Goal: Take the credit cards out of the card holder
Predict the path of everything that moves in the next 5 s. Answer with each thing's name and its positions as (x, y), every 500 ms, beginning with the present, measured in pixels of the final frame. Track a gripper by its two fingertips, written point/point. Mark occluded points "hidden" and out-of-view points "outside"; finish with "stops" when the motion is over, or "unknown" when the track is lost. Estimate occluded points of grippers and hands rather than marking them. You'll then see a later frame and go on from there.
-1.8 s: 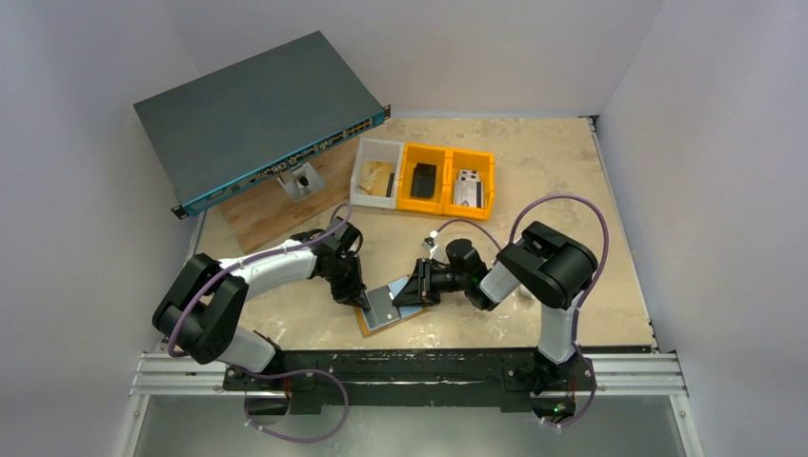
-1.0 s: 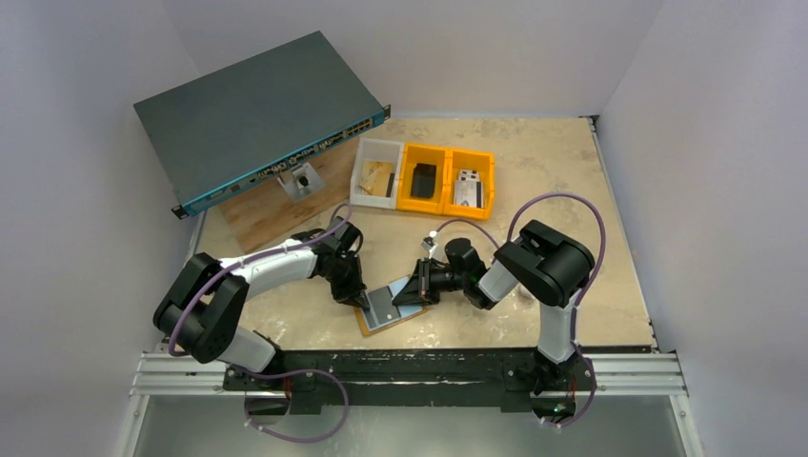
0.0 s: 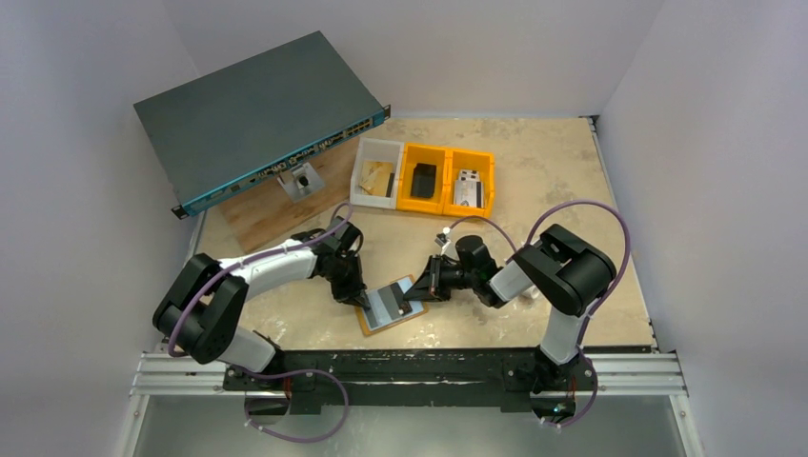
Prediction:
first black credit card: (395, 299) (395, 299) (395, 299) (395, 299) (397, 298) (405, 288) (413, 262) (419, 213) (424, 173) stops
robot's left gripper: (367, 305)/(367, 304) (369, 286)/(373, 286) (379, 301)/(380, 301) (381, 301)/(382, 301) (382, 301)/(383, 301) (382, 301)/(383, 301) (371, 280)/(389, 278) (350, 271)/(381, 270) stops
robot's right gripper: (405, 295)/(405, 296) (405, 295)/(405, 295) (401, 293)/(405, 295) (397, 293)/(401, 295) (398, 297)/(399, 297) (412, 283)/(412, 283) (416, 265)/(416, 265) (429, 197)/(430, 198) (426, 170)/(426, 170) (419, 166)/(428, 171) (421, 163)/(440, 171)

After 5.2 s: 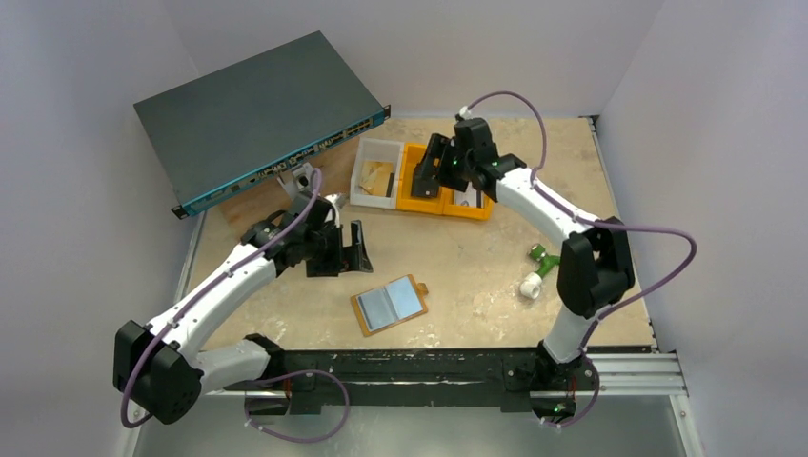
robot's left gripper: (339, 273)/(371, 268) (319, 286)/(352, 275) (317, 293)/(349, 279) (317, 295)/(349, 280) (325, 298)/(354, 286) (351, 298)/(356, 296) (363, 304)/(364, 304) (365, 302)/(366, 302) (369, 297)/(369, 297) (382, 290)/(383, 290) (400, 291)/(401, 291)
robot's right gripper: (415, 175)/(437, 183) (377, 279)/(397, 274) (374, 309)/(390, 302) (371, 310)/(387, 303) (375, 306)/(380, 304) (377, 304)/(380, 304) (378, 303)/(380, 303) (379, 296)/(388, 297) (391, 290)/(399, 290) (397, 286)/(405, 286) (405, 278)/(413, 278)

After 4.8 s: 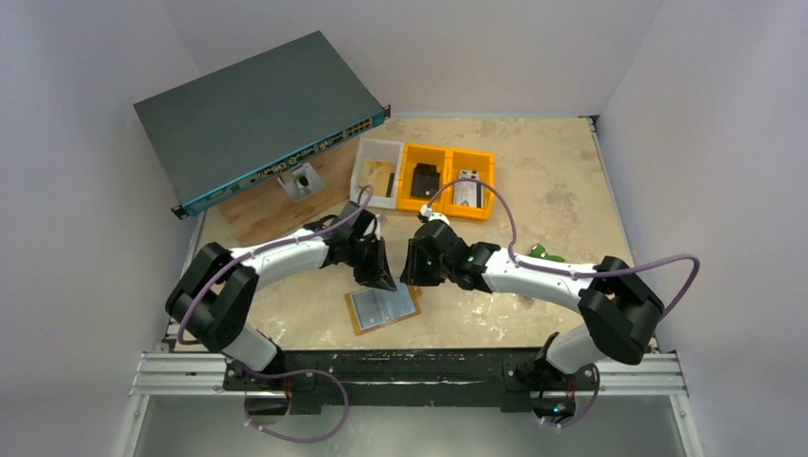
second black credit card: hidden hidden hidden hidden hidden hidden (361, 314) (362, 311) (365, 298) stops
robot's left gripper: (395, 288)/(396, 288) (400, 292)/(402, 292) (390, 283)/(393, 283) (344, 287)/(351, 284) (340, 297)/(347, 294) (346, 299)/(352, 296) (358, 307)/(364, 305) (364, 304)/(365, 304) (373, 289)/(374, 289) (392, 290)/(397, 289) (397, 296)/(406, 294)
robot's right gripper: (402, 278)/(410, 278) (407, 278)/(414, 278) (398, 282)/(407, 281) (371, 302)/(388, 297) (365, 305)/(381, 299) (371, 302)/(375, 301) (372, 302)/(375, 301) (372, 300)/(378, 299) (378, 279)/(395, 277) (403, 273)/(422, 273) (410, 272)/(429, 273)

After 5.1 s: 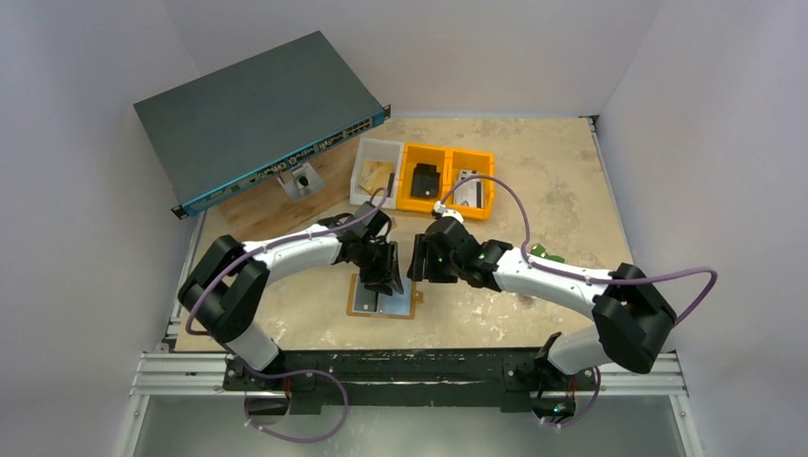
robot's left gripper: (393, 292)/(402, 290) (356, 289)/(361, 288) (355, 295)/(358, 294) (360, 296)/(361, 296) (363, 298)/(364, 298) stops
robot's right gripper: (409, 274)/(428, 274) (378, 282)/(389, 281) (371, 291)/(379, 291) (373, 288)/(382, 287) (376, 288)/(385, 288) (380, 289)/(386, 289) (382, 289)/(384, 289) (381, 289)/(384, 290) (381, 289)/(382, 289) (384, 290)/(385, 290) (385, 292)/(390, 292)

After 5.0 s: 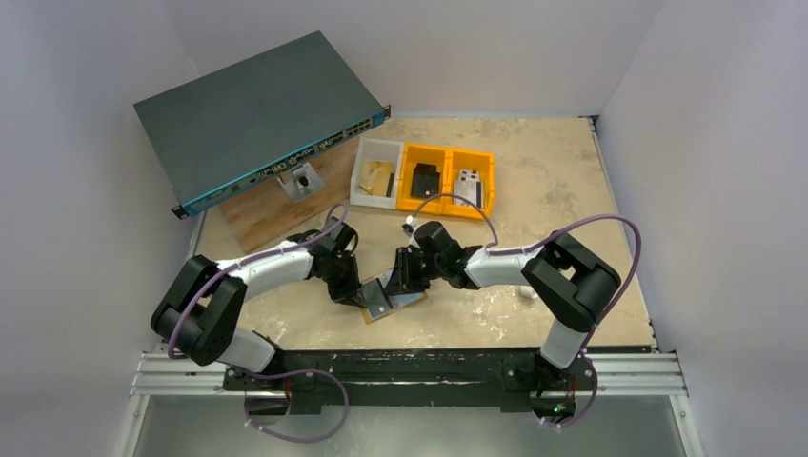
second black credit card: (376, 298) (374, 298) (375, 297) (378, 297) (380, 297) (382, 296) (386, 294) (390, 291) (397, 284) (407, 272) (418, 222)
robot's left gripper: (364, 304)/(365, 304) (360, 301)/(362, 300) (362, 297)/(363, 297) (367, 299)/(368, 299) (369, 299)/(369, 299) (368, 299)/(369, 299) (368, 299)/(369, 299) (368, 299)/(369, 299) (368, 299)/(369, 299) (366, 284)/(371, 283) (349, 271)/(380, 267)
robot's right gripper: (385, 292)/(389, 292) (386, 295)/(390, 295) (386, 297)/(390, 297) (384, 298)/(388, 299) (387, 299)/(388, 299) (390, 297)/(391, 297) (395, 293)/(397, 293) (392, 294)/(393, 294) (405, 281)/(405, 281) (410, 274)/(411, 274) (429, 215)/(430, 215)

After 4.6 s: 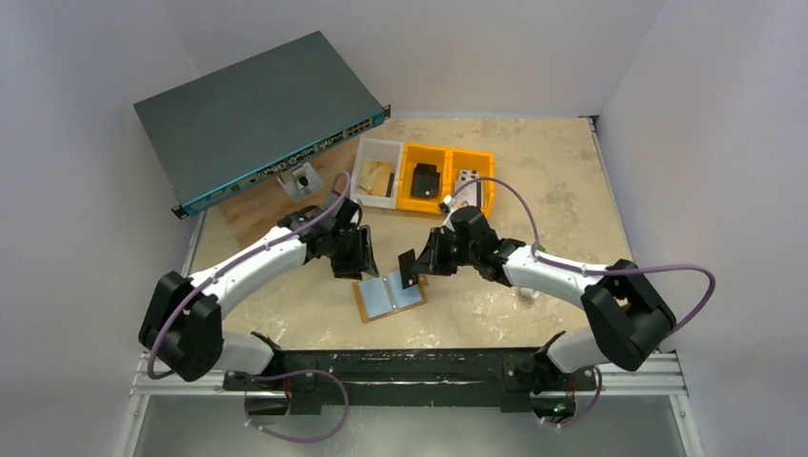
second black credit card: (409, 269) (420, 209) (427, 181) stops
robot's left gripper: (362, 277)/(377, 274) (348, 271)/(380, 268) (345, 270)/(377, 267) (344, 272)/(376, 270) (341, 272)/(373, 268) (321, 289)/(352, 277) (318, 292)/(349, 278) (318, 291)/(349, 277) (333, 291)/(352, 282) (355, 293)/(360, 292) (360, 300)/(365, 298)
robot's right gripper: (412, 268)/(413, 269) (431, 195)/(432, 195) (426, 180)/(426, 180) (417, 169)/(437, 178) (409, 185)/(441, 193) (372, 267)/(401, 261) (373, 303)/(391, 295) (373, 301)/(386, 295) (378, 299)/(380, 298) stops

